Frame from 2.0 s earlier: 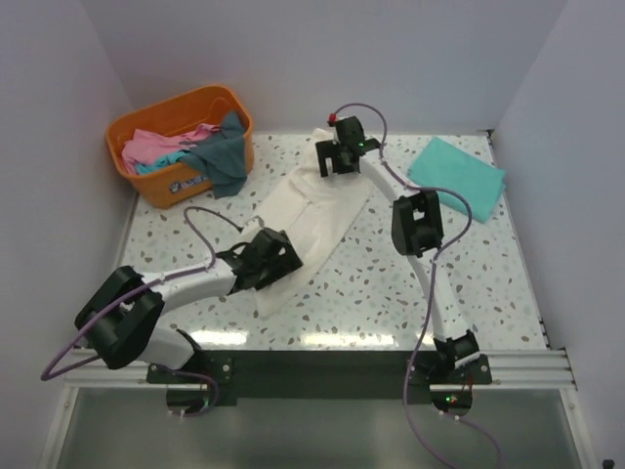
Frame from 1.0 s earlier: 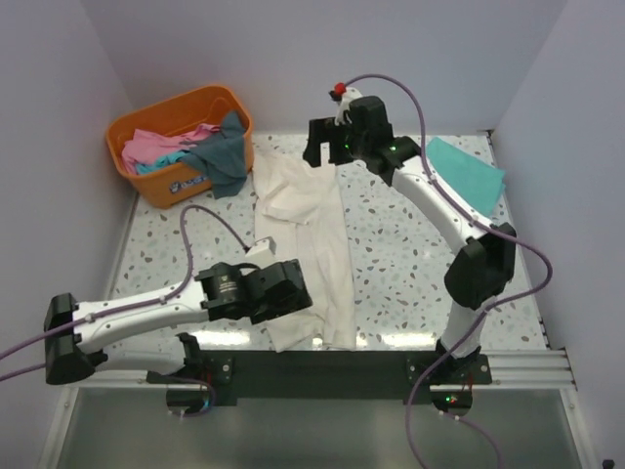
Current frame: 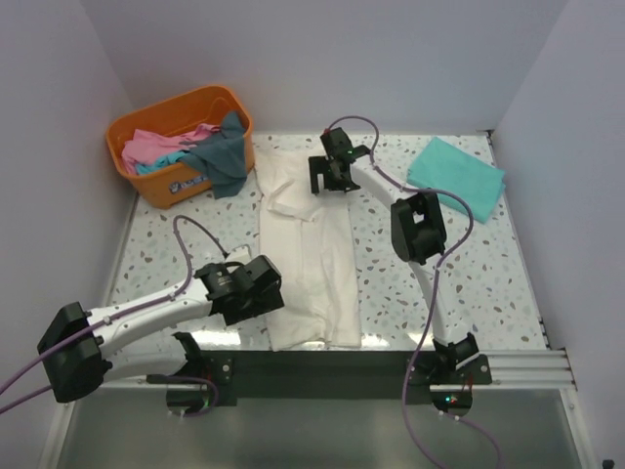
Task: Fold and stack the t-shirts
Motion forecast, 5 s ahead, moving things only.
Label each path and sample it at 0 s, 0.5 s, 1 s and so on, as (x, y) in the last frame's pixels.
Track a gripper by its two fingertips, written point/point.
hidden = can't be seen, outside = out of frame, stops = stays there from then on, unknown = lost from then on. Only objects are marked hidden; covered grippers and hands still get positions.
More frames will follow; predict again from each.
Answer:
white t-shirt with red Coca-Cola print: (310, 249) (319, 243) (321, 239) stops
robot's left gripper: (244, 317)/(278, 306) (252, 286)/(285, 277) (287, 162)/(319, 159) (287, 168)/(316, 173) (276, 167)/(304, 172) (276, 171)/(304, 177) (266, 160)/(294, 165) (258, 156)/(287, 160) (279, 157)/(308, 163) (275, 166)/(302, 173) (260, 162)/(288, 168)
robot's right gripper: (318, 192)/(346, 190) (330, 184)/(357, 180) (350, 181)/(382, 178) (388, 244)/(423, 247) (395, 247)/(430, 249) (399, 247)/(435, 249) (398, 248)/(434, 250) (401, 248)/(437, 250) stops

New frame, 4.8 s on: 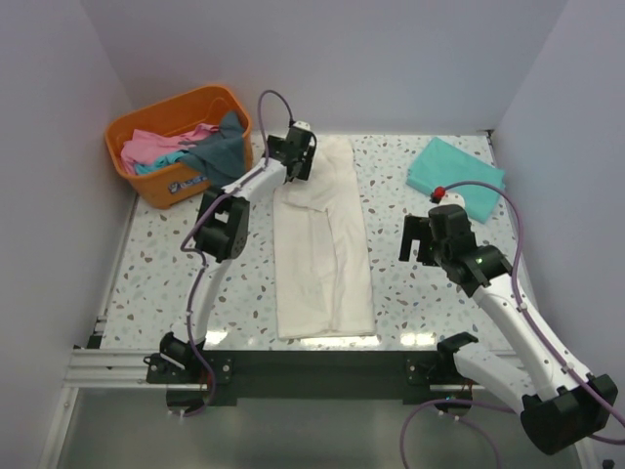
white t-shirt with red Coca-Cola print: (321, 238) (321, 238) (321, 238) (321, 238) (321, 238) (321, 242) (321, 240) (319, 219) (318, 211) stops
robot's left gripper: (269, 164)/(297, 171) (255, 160)/(282, 166) (289, 151)/(319, 159) (285, 260)/(319, 263) (273, 336)/(294, 332) (287, 337)/(287, 337) (290, 340)/(291, 339) (294, 264)/(294, 264) (284, 223)/(284, 223) (275, 211)/(289, 209) (260, 215)/(292, 209)
robot's right gripper: (403, 248)/(440, 251) (404, 249)/(440, 251) (395, 247)/(430, 248) (360, 303)/(389, 300) (354, 321)/(378, 323) (367, 333)/(367, 333) (370, 334)/(370, 334) (368, 260)/(369, 260) (360, 210)/(361, 210) (353, 203)/(359, 204) (341, 219)/(372, 220)

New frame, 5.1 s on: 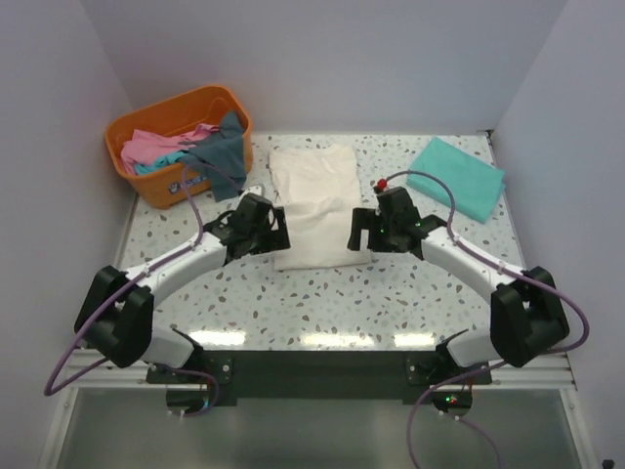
white t-shirt with red Coca-Cola print: (318, 208) (318, 208) (318, 208) (325, 238) (337, 246) (340, 238) (336, 229) (332, 225) stops
robot's left gripper: (256, 247)/(288, 242) (265, 264)/(285, 260) (278, 262)/(282, 261) (288, 295)/(288, 295) (304, 290)/(304, 290) (298, 231)/(299, 231) (291, 208)/(292, 208) (290, 195)/(290, 195) (275, 194)/(304, 185) (284, 191)/(312, 183) (288, 198)/(315, 191)
robot's right gripper: (349, 245)/(379, 247) (353, 261)/(373, 263) (358, 262)/(365, 263) (373, 291)/(374, 291) (390, 285)/(390, 285) (391, 228)/(391, 229) (382, 196)/(382, 196) (374, 192)/(374, 192) (355, 181)/(382, 189) (340, 184)/(364, 193) (337, 197)/(362, 206)

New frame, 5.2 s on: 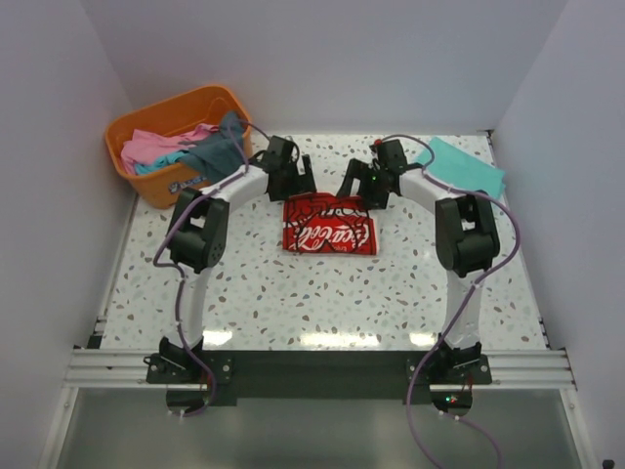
white t-shirt with red Coca-Cola print: (331, 221) (331, 221) (331, 221) (327, 219) (349, 201) (397, 171) (423, 160) (450, 158) (461, 158) (458, 178) (466, 182)
robot's left gripper: (288, 197)/(315, 190) (260, 196)/(291, 189) (229, 269)/(259, 259) (222, 273)/(253, 262) (219, 268)/(250, 258) stops
robot's right gripper: (338, 197)/(363, 206) (365, 187)/(395, 192) (364, 215)/(392, 220) (359, 217)/(365, 218) (377, 189)/(378, 189) (429, 154)/(430, 154) (449, 140)/(450, 140) (477, 134)/(478, 134) (494, 142)/(494, 142) (492, 179)/(498, 184) (484, 168)/(510, 189)

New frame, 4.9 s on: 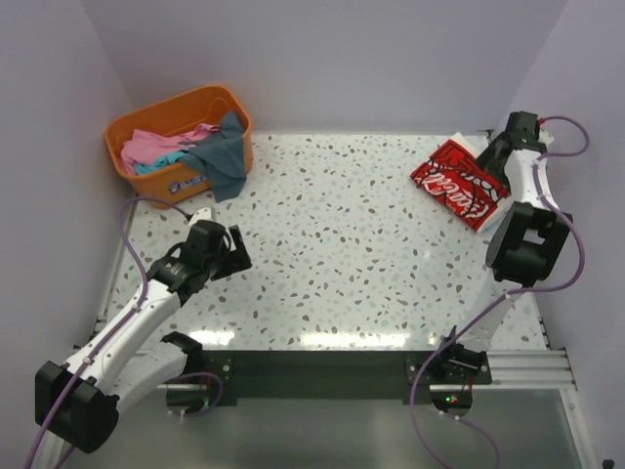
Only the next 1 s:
robot's right gripper: (485, 170)/(510, 191) (416, 184)/(449, 197) (407, 253)/(439, 265)

